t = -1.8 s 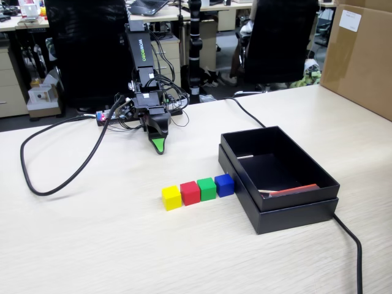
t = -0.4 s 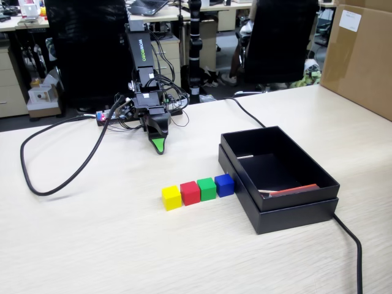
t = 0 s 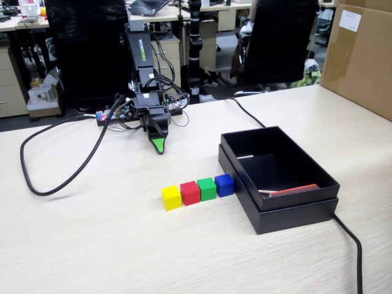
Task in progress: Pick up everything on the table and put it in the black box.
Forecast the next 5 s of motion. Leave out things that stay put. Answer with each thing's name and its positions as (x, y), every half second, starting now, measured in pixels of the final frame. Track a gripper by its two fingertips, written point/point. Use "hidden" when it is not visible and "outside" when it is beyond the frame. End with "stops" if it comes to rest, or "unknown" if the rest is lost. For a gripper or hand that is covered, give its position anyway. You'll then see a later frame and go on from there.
yellow cube: (171, 198) (171, 198) (171, 198) (171, 198) (171, 198) (171, 198) (171, 198) (168, 177) (165, 156) (201, 163) (237, 171)
black robot gripper: (160, 153)/(165, 137) (160, 153)/(165, 137) (157, 151)/(161, 142) (161, 160)/(168, 164) (167, 176)/(175, 189) (168, 190)/(177, 206) (168, 195)/(171, 210) (165, 175)/(167, 189) (162, 155)/(163, 168) (196, 162)/(203, 173) (230, 168)/(242, 178)

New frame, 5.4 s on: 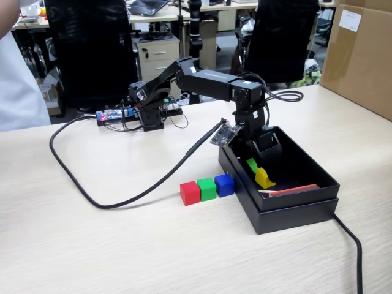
red cube: (190, 193) (190, 193) (190, 193) (190, 193) (189, 187) (199, 153) (252, 132) (264, 158) (275, 163) stops
black robot gripper: (257, 173)/(274, 181) (232, 124)/(251, 115) (182, 168)/(190, 178) (183, 185)/(190, 200) (185, 185)/(189, 202) (195, 154)/(200, 165) (245, 137)/(258, 141) (254, 158)/(269, 164) (248, 163)/(270, 169) (226, 170)/(244, 181) (203, 178)/(218, 193)

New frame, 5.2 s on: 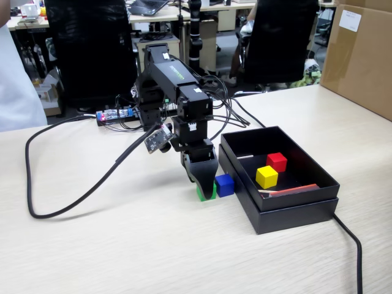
green cube: (206, 189) (206, 189) (222, 135) (248, 148) (260, 160) (262, 164) stops
blue cube: (224, 185) (224, 185) (224, 185) (224, 185) (224, 185) (224, 185) (224, 185) (224, 185) (224, 184) (226, 148) (257, 144)
black robot gripper: (194, 181)/(208, 198) (201, 189)/(207, 200) (215, 140)/(226, 146) (241, 151)/(252, 157) (254, 156)/(269, 164) (236, 152)/(253, 157) (206, 148)/(222, 151) (209, 171)/(228, 184) (216, 185)/(225, 195) (218, 152)/(228, 160) (248, 148)/(261, 154)

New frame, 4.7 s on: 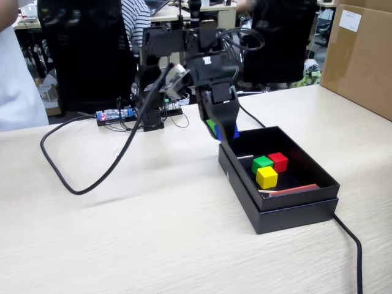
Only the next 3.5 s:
blue cube: (227, 129) (269, 151) (276, 158) stops
black robot gripper: (218, 135)/(230, 142) (258, 152)/(274, 157) (244, 144)/(268, 144) (193, 115)/(200, 102) (163, 140)/(162, 129) (162, 154)/(165, 137) stops

